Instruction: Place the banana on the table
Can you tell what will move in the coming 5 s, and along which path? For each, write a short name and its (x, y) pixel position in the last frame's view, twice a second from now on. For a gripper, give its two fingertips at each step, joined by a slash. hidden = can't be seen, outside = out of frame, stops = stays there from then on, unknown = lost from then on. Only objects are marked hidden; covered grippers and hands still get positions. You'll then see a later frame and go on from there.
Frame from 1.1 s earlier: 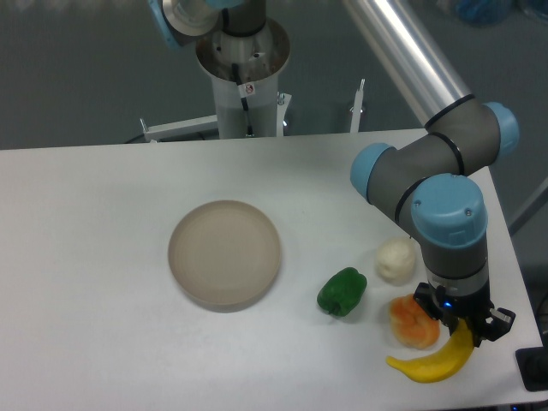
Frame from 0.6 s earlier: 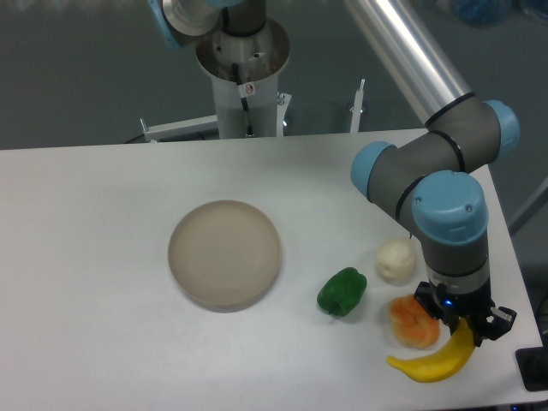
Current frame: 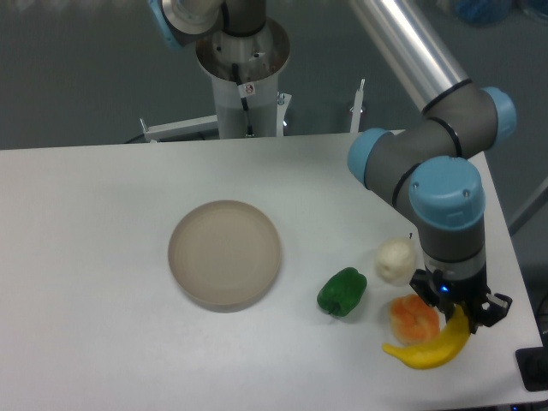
yellow banana: (433, 347) (410, 294) (387, 244) (363, 203) (351, 201) (348, 211) (348, 215) (350, 216) (352, 218) stops
gripper: (474, 328)/(459, 323) (451, 288)/(437, 282) (420, 228)/(408, 222) (389, 197)/(380, 191) (377, 194)/(367, 189) (373, 202)/(363, 196) (374, 208)/(365, 202) (377, 210)/(368, 204) (378, 212)/(369, 205) (379, 213)/(370, 206) (385, 215)/(370, 204)

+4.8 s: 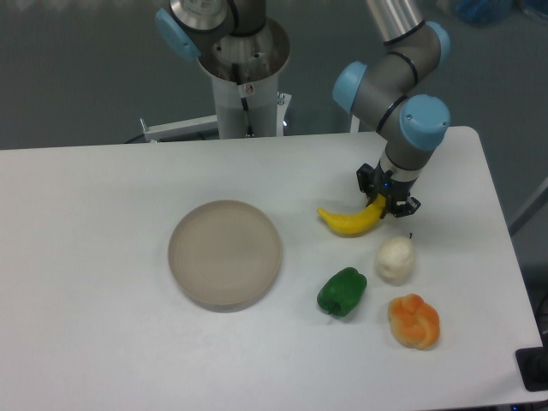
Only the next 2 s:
gripper: (381, 213)/(372, 206) (394, 218)/(369, 199) (430, 226)/(391, 202) (479, 242)/(434, 219) (499, 253)/(452, 229)

